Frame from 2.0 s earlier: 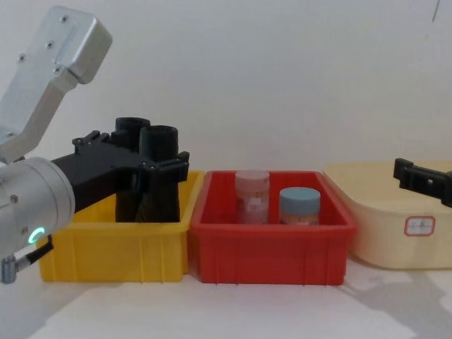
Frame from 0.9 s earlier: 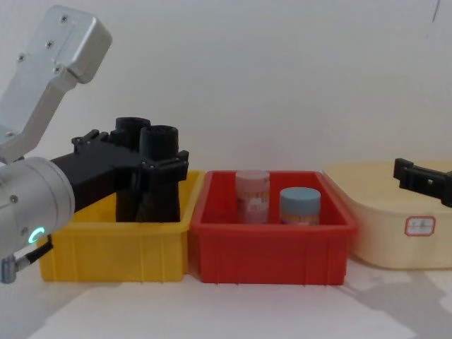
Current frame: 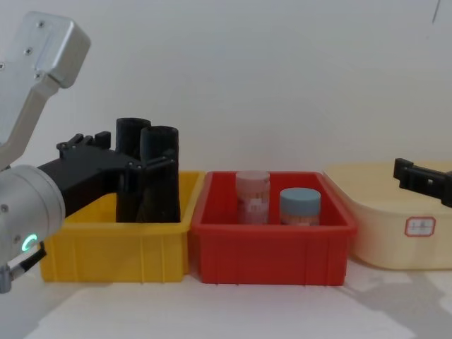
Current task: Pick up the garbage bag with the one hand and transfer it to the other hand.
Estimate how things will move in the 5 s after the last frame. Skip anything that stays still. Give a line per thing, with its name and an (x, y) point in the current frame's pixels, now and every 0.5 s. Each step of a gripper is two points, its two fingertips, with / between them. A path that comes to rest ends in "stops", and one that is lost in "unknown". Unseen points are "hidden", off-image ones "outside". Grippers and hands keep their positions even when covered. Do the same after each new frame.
black garbage bag roll: (158, 190) (158, 190) (158, 190) (161, 189) (165, 182) (179, 123) (237, 72) (326, 71) (368, 92) (372, 100) (374, 101)
robot's left gripper: (114, 137)/(175, 156) (124, 137)/(182, 153) (136, 137)/(191, 152) (152, 142)/(198, 154) (166, 133)/(193, 139) (188, 68)/(210, 73) (251, 14)/(273, 20) (344, 13)/(368, 17) (382, 29)/(407, 31) (385, 38)/(410, 38) (386, 40)/(411, 40)
robot's right gripper: (396, 162)/outside (396, 162)/outside (396, 162)/outside (396, 162)/outside (396, 162)/outside (396, 162)/outside (396, 162)/outside (396, 162)/outside (396, 162)/outside (396, 162)/outside (384, 150)/(448, 141)

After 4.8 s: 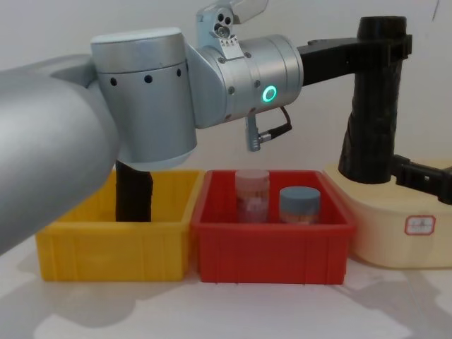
black garbage bag roll: (374, 101) (374, 102) (374, 102) (374, 102) (373, 102) (372, 102) (386, 100) (403, 98) hidden hidden hidden
robot's left gripper: (386, 39)/(411, 40) (386, 40)/(411, 40) (386, 41)/(411, 41) (386, 41)/(411, 41) (386, 41)/(411, 41) (386, 41)/(411, 41) (377, 40)/(424, 41) (367, 41)/(434, 41) stops
robot's right gripper: (393, 158)/outside (372, 141)/(435, 133) (354, 138)/(415, 131) (338, 138)/(397, 130) (327, 138)/(381, 128) (335, 135)/(367, 128) (340, 130)/(371, 124) (362, 127)/(394, 121) (427, 127)/outside outside outside

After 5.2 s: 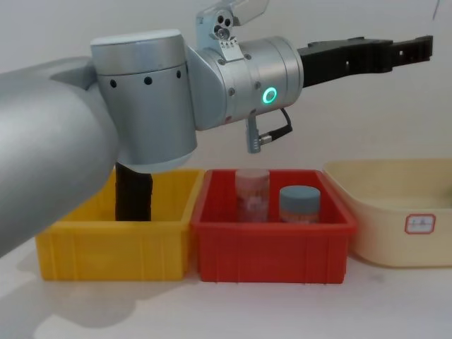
robot's left gripper: (367, 41)/(433, 41) (337, 29)/(402, 37) (250, 15)/(314, 32) (146, 12)/(213, 34) (116, 22)/(185, 43) (108, 25)/(177, 47) stops
robot's right gripper: outside outside (399, 114)/outside (344, 144)/(398, 124) (306, 160)/(359, 144) (290, 161)/(342, 141) (279, 177)/(330, 155) (276, 190)/(326, 169) (270, 191)/(320, 173) (270, 193)/(320, 176) (269, 194)/(319, 179)

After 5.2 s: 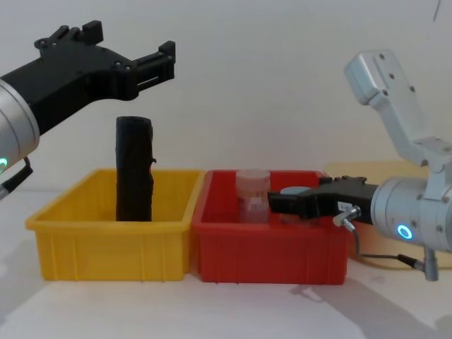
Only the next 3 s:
jar with blue lid: (299, 221) (302, 220) (301, 192) (323, 123) (369, 109) (392, 189) (396, 214)
robot's right gripper: (269, 195)/(318, 180) (280, 192)/(313, 182) (282, 164)/(315, 156) (306, 77)/(341, 75) (361, 67)/(396, 64) (388, 119)/(426, 111) (400, 133)/outside

